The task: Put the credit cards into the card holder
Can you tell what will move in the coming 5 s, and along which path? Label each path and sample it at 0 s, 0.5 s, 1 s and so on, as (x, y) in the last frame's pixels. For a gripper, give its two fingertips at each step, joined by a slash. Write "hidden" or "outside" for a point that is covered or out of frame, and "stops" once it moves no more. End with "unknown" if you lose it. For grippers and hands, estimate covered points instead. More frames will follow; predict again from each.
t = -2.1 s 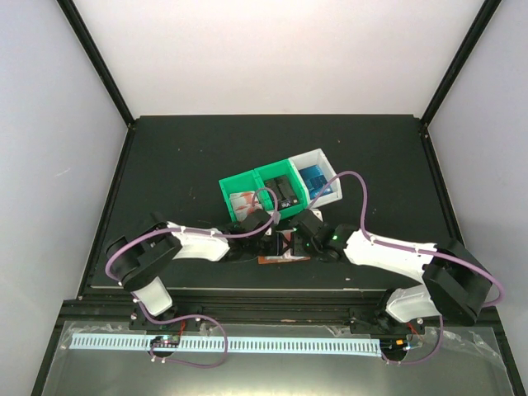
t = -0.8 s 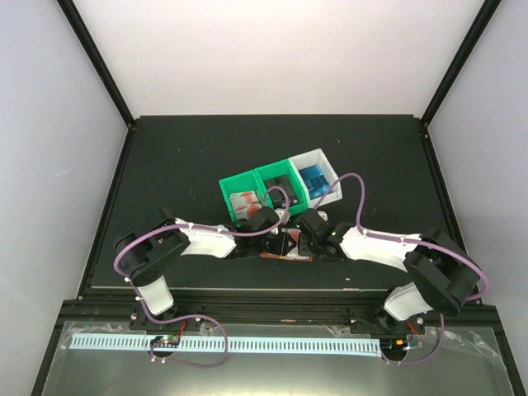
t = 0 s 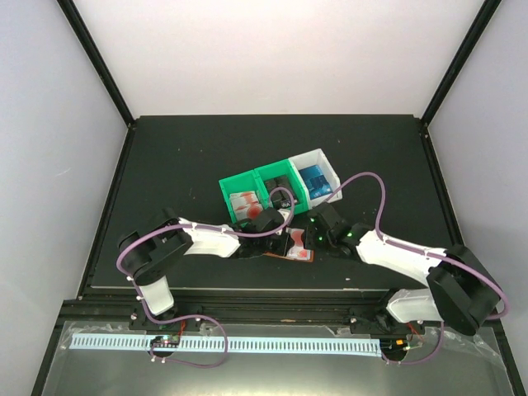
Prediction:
red and white credit card: (298, 244) (295, 244) (291, 245) (290, 245) (290, 243) (288, 243) (280, 242) (270, 242) stops
left gripper: (295, 241)/(291, 248) (296, 243)/(293, 249) (289, 244)/(287, 250) (281, 244)/(279, 251) (282, 244)/(281, 251) (282, 245)/(280, 251) (272, 244)/(270, 251) (257, 244)/(255, 252) (246, 228)/(244, 239) (275, 200)/(269, 211) (284, 198)/(275, 207)
right gripper: (304, 235)/(304, 245) (301, 238)/(302, 247) (299, 238)/(301, 247) (297, 239)/(298, 246) (291, 241)/(293, 246) (284, 243)/(286, 248) (278, 242)/(280, 247) (267, 243)/(269, 248) (266, 239)/(268, 245) (298, 213)/(300, 221) (302, 212)/(303, 219)

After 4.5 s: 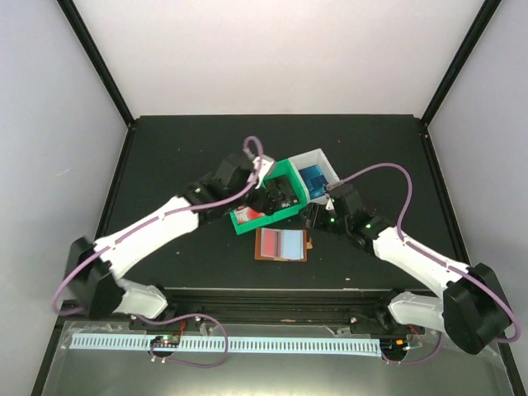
left gripper: (276, 199)/(271, 210) (284, 198)/(275, 207) (292, 197)/(280, 204) (293, 197)/(281, 204) (292, 195)/(279, 201) (292, 197)/(280, 204) (294, 202)/(282, 209) (295, 205)/(283, 211) (296, 203)/(283, 210) stops

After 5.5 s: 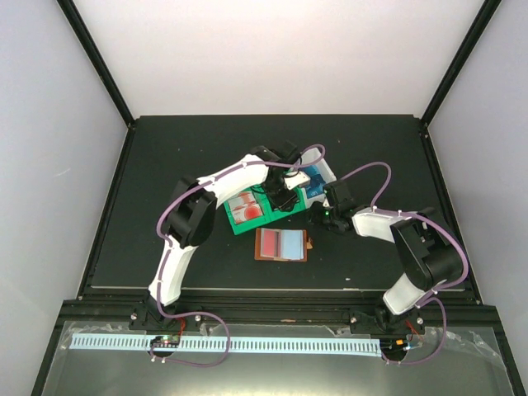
black VIP credit card: (282, 196) (282, 196) (282, 196) (282, 196) (282, 196) (282, 196) (282, 196) (280, 195) (268, 191) (239, 191) (231, 184)
black VIP credit card: hidden hidden hidden hidden hidden hidden hidden hidden (280, 196) (275, 190) (271, 184)
left gripper: (295, 202)/(283, 209) (295, 205)/(284, 211) (294, 204)/(284, 210) (294, 203)/(283, 209) (294, 204)/(283, 210) (293, 202)/(283, 208) (291, 200)/(283, 204) (285, 196)/(279, 199) (270, 192)/(266, 195) (240, 192)/(236, 195) (231, 187)/(228, 191)
right gripper: (309, 213)/(309, 219) (308, 213)/(309, 219) (308, 213)/(309, 219) (308, 213)/(309, 219) (308, 213)/(309, 219) (307, 213)/(308, 219) (307, 213)/(308, 219) (304, 212)/(305, 219) (290, 214)/(292, 221) (272, 211)/(273, 219) (262, 206)/(264, 213)

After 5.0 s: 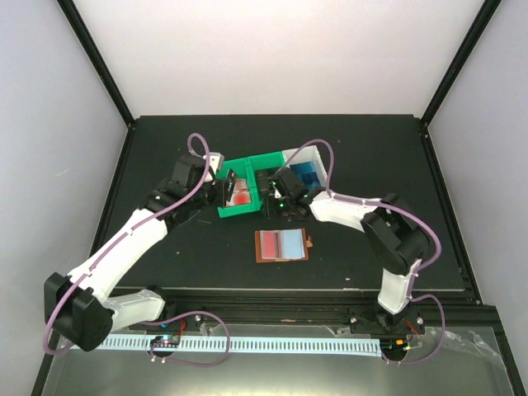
black VIP credit card: (230, 184) (251, 173) (256, 176) (264, 187) (288, 224) (288, 242) (284, 242) (281, 242) (276, 243) (269, 243) (267, 243)
left gripper: (230, 186)/(228, 191) (247, 174)/(245, 178) (250, 178)/(249, 182) (254, 189)/(253, 192) (260, 224)/(259, 229) (266, 238)/(265, 242) (262, 243)/(260, 247) stops
right gripper: (262, 205)/(263, 213) (259, 190)/(261, 196) (260, 183)/(260, 187) (265, 188)/(265, 192) (289, 222)/(289, 226) (289, 238)/(290, 242) (286, 239)/(287, 242) (282, 240)/(283, 243) (277, 242)/(278, 245) (272, 242)/(273, 245) (273, 236)/(275, 241)

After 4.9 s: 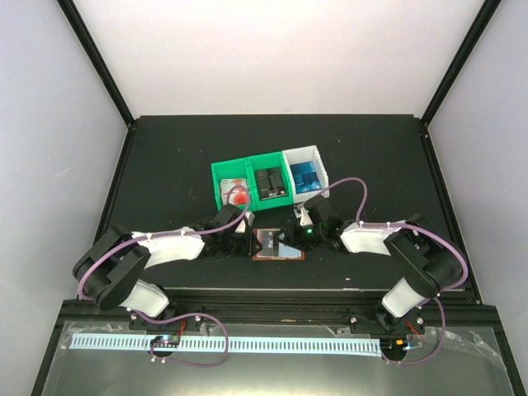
left gripper: (263, 246)/(262, 250) (261, 247)/(259, 251) (261, 247)/(260, 251) (255, 233)/(251, 242) (243, 224)/(238, 237) (235, 222)/(230, 236) (234, 221)/(229, 235) stops
right gripper: (274, 236)/(276, 241) (268, 238)/(270, 242) (266, 238)/(267, 243) (282, 214)/(284, 223) (279, 194)/(285, 206) (267, 194)/(277, 203) (264, 193)/(276, 200) (263, 195)/(275, 199) (268, 199)/(278, 202) (271, 202)/(280, 204) (271, 203)/(280, 205)

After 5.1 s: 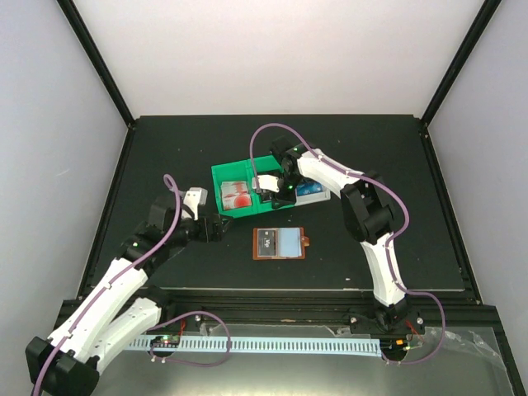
black VIP credit card: (271, 188) (271, 189) (271, 189) (271, 189) (271, 188) (271, 183) (270, 167) (268, 181) (262, 181) stops
left gripper: (232, 218)/(227, 232) (233, 218)/(228, 232) (233, 218)/(228, 232) (233, 219)/(228, 233) (236, 220)/(232, 231) (244, 215)/(242, 223) (251, 199)/(248, 206) (258, 177)/(258, 186) (264, 183)/(263, 189) (262, 181)/(261, 185) (261, 181)/(260, 185)
right gripper: (271, 203)/(280, 205) (271, 204)/(280, 205) (270, 202)/(278, 204) (270, 200)/(277, 202) (271, 193)/(276, 196) (271, 182)/(275, 185) (269, 165)/(271, 169) (271, 175)/(272, 178) (263, 174)/(264, 177) (265, 173)/(266, 177) (267, 171)/(268, 175)

